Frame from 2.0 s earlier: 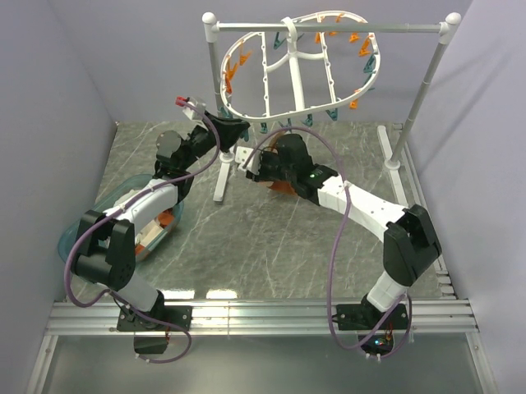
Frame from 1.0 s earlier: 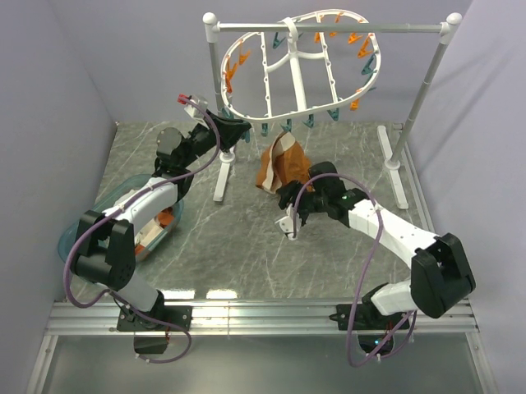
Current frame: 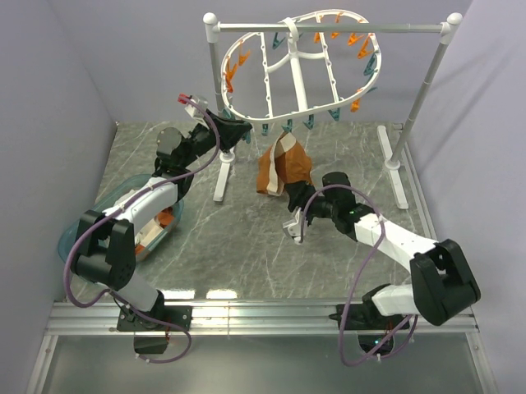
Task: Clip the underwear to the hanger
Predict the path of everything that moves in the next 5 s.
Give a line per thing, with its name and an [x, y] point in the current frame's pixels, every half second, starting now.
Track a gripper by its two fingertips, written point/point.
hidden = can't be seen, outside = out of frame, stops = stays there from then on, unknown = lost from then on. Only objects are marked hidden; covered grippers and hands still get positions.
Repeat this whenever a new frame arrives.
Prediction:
orange underwear with beige waistband: [284, 166] [288, 163] [277, 165] [270, 166] [267, 166] [269, 166] [269, 167] [270, 166] stops
robot's left gripper: [250, 124]/[251, 125] [250, 125]/[251, 125] [251, 125]/[252, 125] [253, 127]/[254, 128] [255, 130]/[256, 130] [255, 131]/[256, 132] stops
robot's right gripper: [290, 195]/[285, 186] [285, 193]/[281, 185] [274, 173]/[274, 173] [260, 167]/[260, 167] [254, 158]/[254, 158] [252, 156]/[252, 156] [252, 148]/[252, 148] [254, 147]/[254, 147] [254, 148]/[254, 148] [256, 153]/[256, 153] [256, 155]/[256, 155]

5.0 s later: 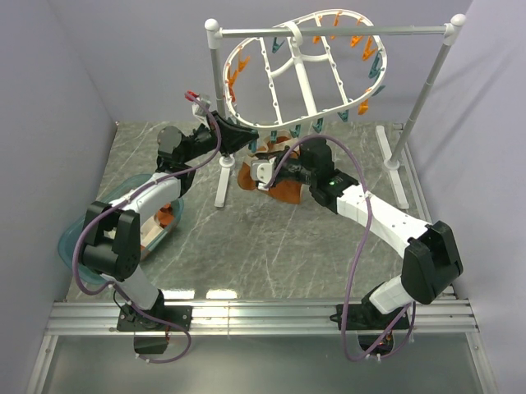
orange underwear with beige waistband: [273, 169] [270, 167] [271, 165] [271, 165] [271, 164] [270, 164] [271, 164] [274, 162] stops
robot's left gripper: [258, 134]/[258, 135] [258, 135]/[258, 135] [258, 135]/[258, 136] [258, 135]/[258, 136] [258, 134]/[258, 135] [257, 134]/[258, 135] [257, 134]/[257, 135] [255, 129]/[258, 136] [247, 122]/[253, 137] [231, 142]/[242, 162] [212, 158]/[231, 166]
robot's right gripper: [256, 155]/[256, 155] [256, 147]/[256, 147] [256, 146]/[256, 146] [256, 146]/[256, 146] [254, 141]/[254, 141] [255, 144]/[255, 144] [255, 144]/[255, 144] [254, 141]/[254, 141] [253, 138]/[253, 138] [256, 145]/[258, 138] [267, 176]/[273, 145]

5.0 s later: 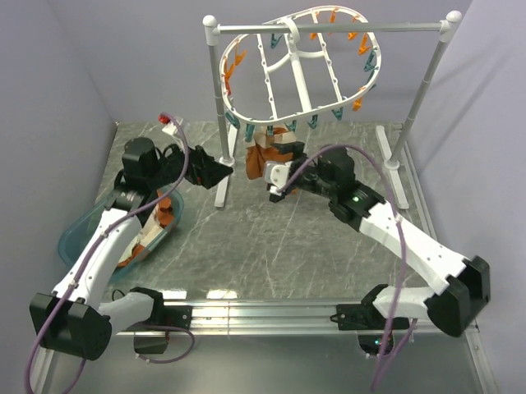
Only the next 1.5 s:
robot's left gripper: [213, 159]/[232, 168] [192, 166]/[217, 169] [184, 191]/[210, 194] unknown
robot's right gripper: [265, 174]/[271, 145] [317, 180]/[343, 153] [349, 215]/[378, 205] unknown

